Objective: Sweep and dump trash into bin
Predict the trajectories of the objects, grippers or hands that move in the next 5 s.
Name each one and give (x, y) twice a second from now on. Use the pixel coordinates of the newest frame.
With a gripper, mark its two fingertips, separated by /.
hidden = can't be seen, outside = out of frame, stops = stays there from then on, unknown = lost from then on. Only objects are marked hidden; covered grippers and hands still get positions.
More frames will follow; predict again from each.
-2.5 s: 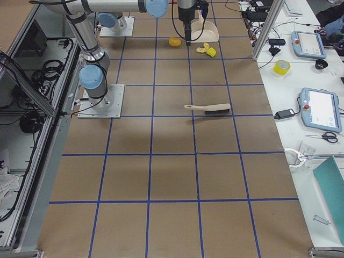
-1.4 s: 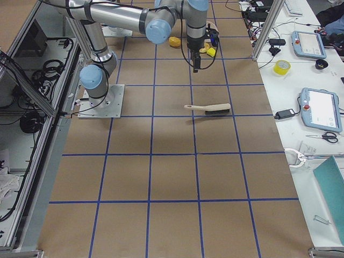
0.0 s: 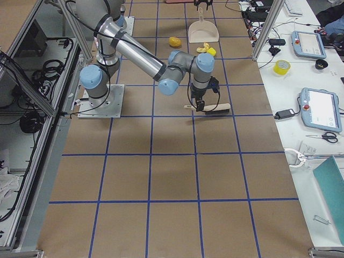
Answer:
beige hand brush with black bristles: (209, 109) (209, 109) (209, 109) (209, 109) (209, 109) (209, 109) (209, 96) (209, 83) (209, 70) (205, 61) (202, 55)
robot's left gripper: (207, 11)/(197, 11) (205, 12)/(198, 12) (205, 12)/(198, 13) (204, 14)/(198, 15) stops
robot's right gripper: (193, 99)/(197, 111) (194, 102)/(198, 114) (194, 103)/(198, 115) (193, 105)/(196, 115) (193, 106)/(196, 115) (194, 108)/(196, 113) (195, 108)/(196, 111) (198, 92)/(198, 96) (196, 70)/(197, 74) (192, 60)/(193, 63) (189, 55)/(190, 58)

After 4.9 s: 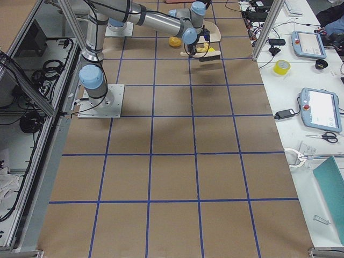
beige hand brush with black bristles: (202, 55) (201, 54) (199, 50) (197, 44) (194, 37) (194, 32) (196, 33) (194, 38) (182, 46) (175, 45) (171, 43)
beige dustpan: (206, 29) (205, 29) (204, 30) (204, 30) (204, 30) (203, 29) (200, 27) (194, 26) (184, 26) (181, 27) (180, 27)
small curved croissant: (203, 48) (203, 48) (201, 45) (200, 39) hidden hidden hidden (188, 27) (177, 28) (174, 30) (171, 31)
yellow sponge piece: (211, 52) (211, 52) (209, 48) (206, 41) hidden hidden hidden (194, 28) (185, 29) (182, 30) (181, 31)
robot's left gripper: (202, 16)/(198, 16) (201, 16)/(198, 16) (201, 16)/(198, 16) (201, 15)/(198, 16) (201, 15)/(198, 16) (202, 15)/(198, 15) (200, 11)/(196, 11) (193, 8)/(189, 8) (185, 9)/(181, 9) (181, 10)/(177, 9) (181, 10)/(177, 10)
robot's right gripper: (190, 55)/(191, 58) (189, 55)/(189, 57) (188, 50)/(188, 52) (186, 41)/(186, 44) (184, 34)/(184, 36) (183, 30)/(183, 32) (186, 32)/(186, 34) (181, 36)/(181, 39) (170, 42)/(169, 44) (160, 40)/(159, 42) (160, 41)/(159, 43)

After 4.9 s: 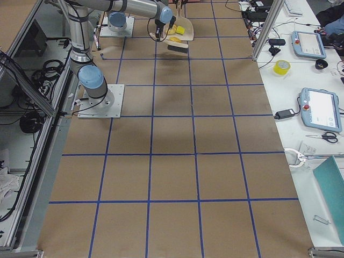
beige hand brush with black bristles: (171, 44) (171, 41) (171, 38) (174, 34) (178, 31) (194, 37) (202, 52) (207, 70) (212, 88) (212, 97) (210, 100)
beige dustpan: (180, 27) (180, 27) (180, 27) (182, 25) (184, 23) (183, 10) hidden hidden hidden hidden hidden
orange potato-like lump: (175, 41) (174, 40) (176, 37) (182, 31) (187, 25) hidden hidden hidden hidden hidden hidden
small curved croissant: (171, 31) (171, 31) (172, 30) (176, 28) (179, 24) (175, 15) hidden hidden hidden hidden hidden
yellow sponge piece: (181, 31) (180, 31) (182, 31) (188, 29) (193, 27) hidden hidden hidden hidden hidden hidden
robot's left gripper: (181, 10)/(177, 10) (180, 11)/(177, 11) (180, 11)/(176, 11) (181, 11)/(177, 10) (183, 9)/(179, 9) outside/(180, 0) outside outside outside outside outside
robot's right gripper: (160, 40)/(159, 42) (160, 39)/(159, 41) (162, 31)/(161, 33) (163, 27)/(162, 29) (166, 27)/(165, 29) (178, 31)/(178, 33) (196, 54)/(196, 57) (201, 79)/(201, 82) (200, 88)/(200, 92) (197, 94)/(197, 98) (194, 98)/(194, 102)

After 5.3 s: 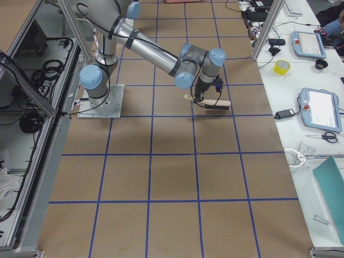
beige hand brush with black bristles: (209, 103) (210, 104) (210, 106) (210, 107) (208, 107) (207, 108) stops
robot's right gripper: (194, 99)/(194, 103) (197, 102)/(197, 106) (196, 105)/(197, 109) (194, 105)/(195, 108) (194, 104)/(194, 109) (195, 100)/(196, 110) (197, 93)/(199, 105) (197, 71)/(199, 83) (192, 48)/(193, 58) (187, 41)/(188, 52) (187, 42)/(187, 53)

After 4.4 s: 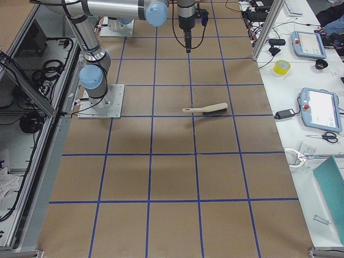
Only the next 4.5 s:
beige dustpan: hidden (193, 1) (198, 11) (203, 24) (205, 30) stops
robot's left gripper: outside outside (200, 0)/outside (207, 10)/(203, 10) (207, 15)/(203, 14) (207, 15)/(203, 14) (210, 10)/(202, 9) (206, 2)/(198, 3) outside/(192, 1) outside

